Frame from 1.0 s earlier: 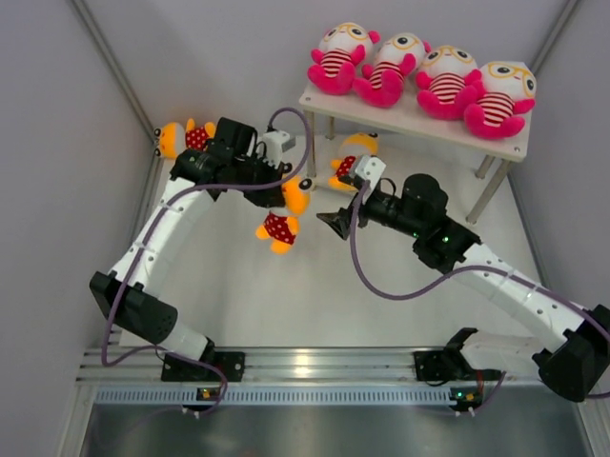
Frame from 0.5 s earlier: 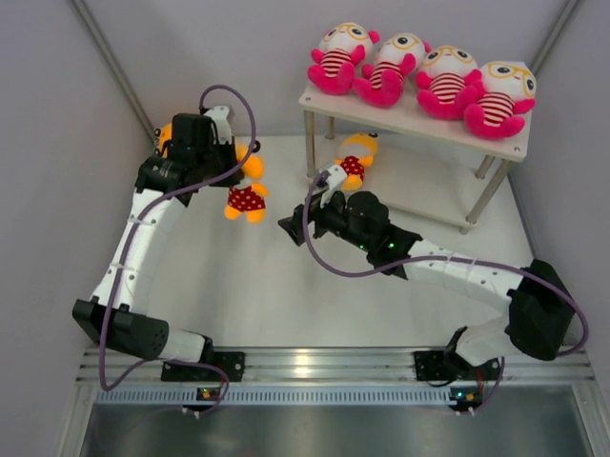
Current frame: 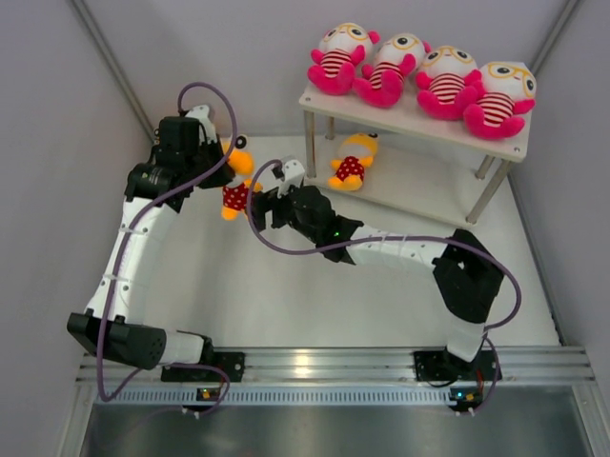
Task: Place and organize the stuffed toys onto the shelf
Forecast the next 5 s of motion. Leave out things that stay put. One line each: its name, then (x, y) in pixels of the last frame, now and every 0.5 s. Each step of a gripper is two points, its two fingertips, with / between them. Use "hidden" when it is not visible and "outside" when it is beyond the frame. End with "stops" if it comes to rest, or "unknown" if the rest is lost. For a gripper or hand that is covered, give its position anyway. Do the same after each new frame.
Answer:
orange plush in red dotted dress: (237, 178) (248, 187) (329, 215) (389, 198) (397, 183) (391, 171) (392, 171) (390, 174) (386, 177) stops
robot's left gripper: (231, 173)/(232, 173) (234, 183)/(245, 182) (216, 183)/(249, 185) (213, 182)/(246, 185) (211, 182)/(245, 184) (211, 182)/(244, 184) (211, 182)/(244, 185) (191, 167)/(222, 170) (199, 161)/(224, 165) (203, 150)/(219, 153) (206, 162)/(206, 162)
robot's right gripper: (246, 210)/(272, 197) (258, 216)/(259, 216) (337, 254)/(338, 254) (395, 228)/(395, 228) (392, 207)/(393, 208) (388, 191)/(399, 200) (398, 194)/(421, 210) (404, 211)/(431, 225) (407, 223)/(438, 232) (405, 221)/(437, 226) (393, 211)/(422, 209)

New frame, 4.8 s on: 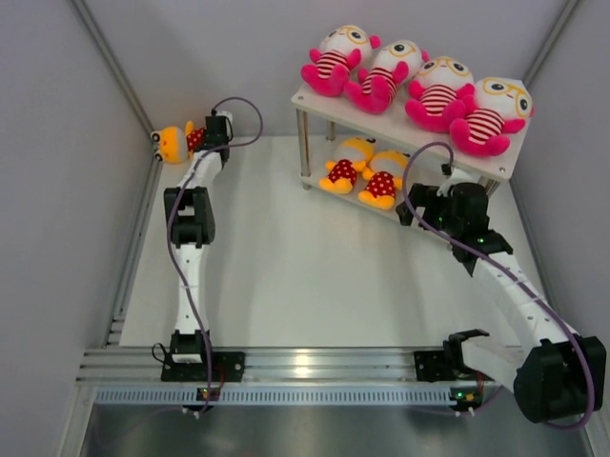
orange plush in red dotted dress: (182, 143) (196, 167) (236, 236) (253, 281) (254, 284) (299, 265) (374, 232) (421, 206) (432, 200) (436, 195) (438, 196)
robot's left gripper: (210, 157)/(210, 157) (203, 173)/(203, 173) (238, 265)/(238, 265) (243, 304)/(243, 304) (242, 298)/(242, 298) (235, 266)/(246, 292) (235, 229)/(254, 250) (233, 230)/(252, 252) stops
robot's right gripper: (398, 207)/(429, 209) (383, 217)/(410, 211) (320, 269)/(329, 240) (275, 294)/(278, 264) (261, 291)/(260, 276) (277, 277)/(277, 276) (377, 225)/(378, 224) (414, 208)/(414, 207) (414, 209)/(415, 209) (414, 220)/(430, 198) (378, 237)/(402, 207)

